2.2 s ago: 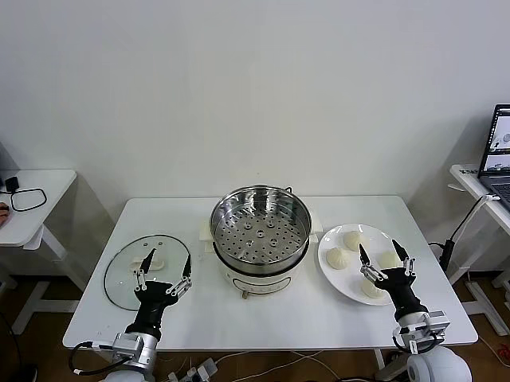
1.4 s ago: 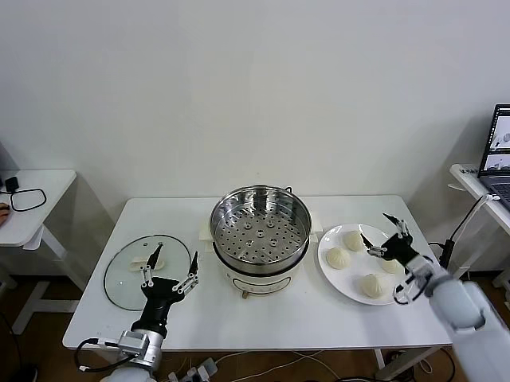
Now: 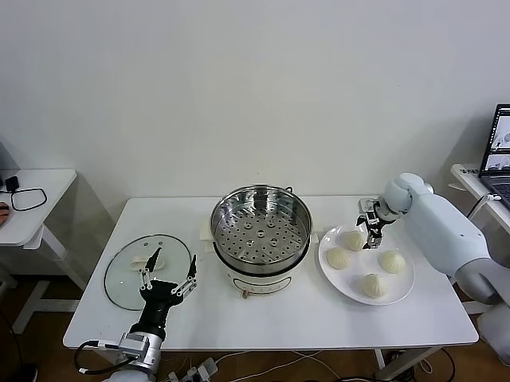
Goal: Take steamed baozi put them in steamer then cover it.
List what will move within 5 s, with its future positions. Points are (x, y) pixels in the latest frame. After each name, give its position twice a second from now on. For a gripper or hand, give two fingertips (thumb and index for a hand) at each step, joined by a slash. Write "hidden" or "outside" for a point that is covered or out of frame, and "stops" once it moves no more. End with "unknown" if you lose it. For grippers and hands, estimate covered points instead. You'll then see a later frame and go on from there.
white baozi: (354, 240) (354, 240) (355, 239) (355, 238) (352, 208) (320, 188) (280, 193) (262, 205) (258, 212) stops
robot's left gripper: (158, 247)/(195, 254) (158, 248)/(194, 254) (158, 247)/(195, 254) (160, 245)/(197, 252) (161, 244)/(199, 251) (155, 244)/(193, 251) (147, 245)/(185, 252) (147, 246)/(184, 252) (143, 246)/(181, 252) (145, 245)/(183, 251) (151, 245)/(189, 252)
robot's right gripper: (361, 224)/(367, 248) (359, 228)/(365, 251) (358, 231)/(363, 250) (360, 227)/(365, 245) (355, 195)/(366, 215) (311, 177)/(334, 191) (265, 190)/(290, 197) (253, 201)/(276, 206) (249, 205)/(275, 212) (273, 180)/(299, 195) (344, 202)/(359, 228)

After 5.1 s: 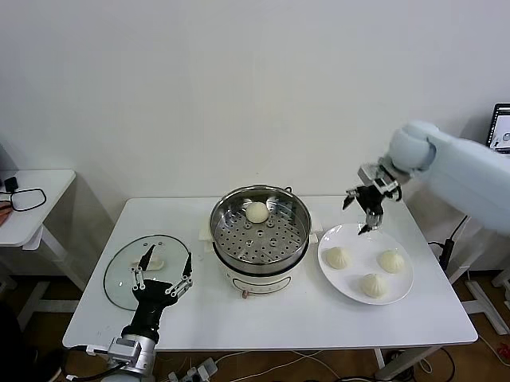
white baozi: (338, 258) (338, 258) (338, 258) (338, 258) (342, 249) (348, 234) (331, 221) (280, 217) (243, 224) (231, 232) (231, 236)
robot's left gripper: (152, 245)/(190, 252) (152, 246)/(190, 253) (155, 247)/(192, 254) (155, 247)/(192, 254) (156, 246)/(193, 254) (157, 245)/(194, 253) (151, 243)/(189, 251) (144, 243)/(182, 250) (140, 245)/(178, 252) (138, 245)/(177, 252) (143, 244)/(181, 251)
robot's right gripper: (348, 211)/(362, 237) (349, 237)/(357, 262) (339, 243)/(345, 268) (338, 245)/(343, 268) (340, 248)/(345, 267) (356, 232)/(361, 253) (337, 209)/(342, 232) (277, 205)/(281, 228) (240, 214)/(243, 236) (232, 216)/(236, 242) (271, 195)/(277, 222)

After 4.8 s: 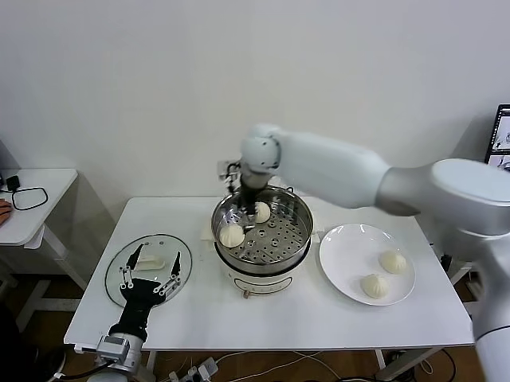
white baozi: (374, 286) (374, 286) (374, 286) (374, 286) (374, 286) (375, 276) (363, 229) (322, 206) (286, 208) (267, 233) (258, 248)
robot's left gripper: (140, 244)/(179, 251) (144, 243)/(183, 251) (145, 243)/(184, 252) (148, 244)/(186, 252) (148, 244)/(186, 252) (149, 244)/(187, 252) (153, 242)/(191, 251) (148, 242)/(187, 251) (143, 244)/(181, 251) (140, 245)/(178, 253) (139, 246)/(177, 254)
robot's right gripper: (245, 205)/(249, 232) (325, 202)/(333, 229) (370, 247)/(381, 275) (379, 266)/(389, 294) (375, 273)/(383, 297) (375, 270)/(382, 291) (366, 219)/(375, 241) (314, 183)/(334, 199) (270, 205)/(295, 211) (253, 233)/(279, 234) (248, 249)/(272, 250)

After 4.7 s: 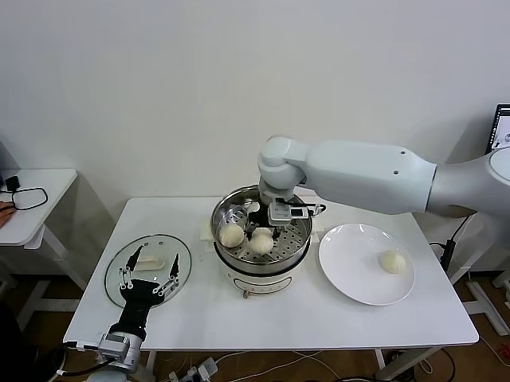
white baozi: (261, 242) (256, 252) stops
white baozi: (392, 261) (392, 261) (392, 261) (392, 261) (392, 261) (392, 261) (392, 261) (386, 249) (380, 237) (374, 225) (323, 219)
human hand: (3, 208)/(15, 205) (3, 208)/(15, 205) (2, 209)/(11, 206) stops
robot's left gripper: (139, 246)/(177, 253) (139, 246)/(177, 254) (141, 245)/(179, 253) (147, 244)/(185, 252) (151, 244)/(189, 253) (152, 244)/(191, 253) (153, 243)/(191, 252) (153, 243)/(192, 251) stops
robot's right gripper: (251, 239)/(276, 240) (244, 252)/(272, 254) (260, 220)/(291, 228) (344, 208)/(366, 232) (384, 232)/(397, 258) (395, 243)/(404, 268) (394, 249)/(402, 274) (395, 251)/(401, 272) (398, 240)/(403, 261) (377, 215)/(383, 238) (326, 207)/(333, 232)

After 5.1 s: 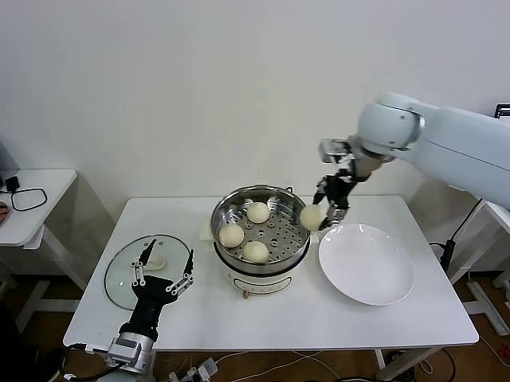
white baozi: (313, 217) (291, 217) (290, 224) (288, 229) stops
robot's left gripper: (153, 239)/(192, 249) (144, 240)/(183, 249) (142, 240)/(181, 249) (142, 240)/(180, 249) (141, 240)/(179, 248) (138, 236)/(177, 243) (145, 234)/(183, 241) (148, 237)/(185, 245) (142, 244)/(175, 255) (138, 257)/(156, 274) (139, 251)/(148, 268)
robot's right gripper: (318, 206)/(324, 230) (295, 206)/(300, 228) (290, 214)/(294, 235) (291, 217)/(295, 240) (299, 200)/(303, 225) (311, 170)/(307, 197) (344, 145)/(319, 166) (377, 187)/(345, 196) (393, 231)/(358, 232) (392, 246)/(357, 246) (391, 253)/(357, 252)

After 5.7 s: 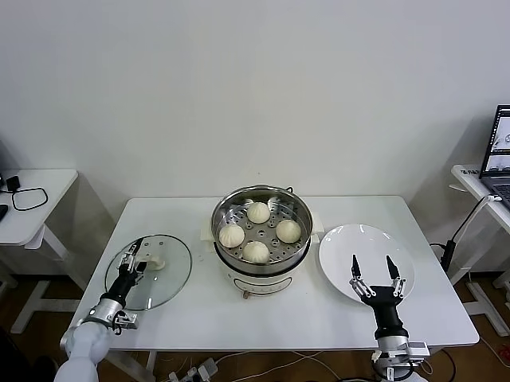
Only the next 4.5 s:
glass lid with white handle: (148, 271) (148, 271) (148, 269) (135, 254) (153, 237) (192, 229) (235, 225) (257, 222) (269, 220) (262, 221)
robot's left gripper: (142, 237)/(148, 254) (146, 237)/(150, 250) (151, 243)/(152, 246) (136, 227)/(137, 230) (136, 199)/(137, 202) (194, 196)/(195, 199) (245, 192)/(245, 195) (268, 188)/(268, 191) (272, 187)/(272, 190) (266, 189)/(266, 192)

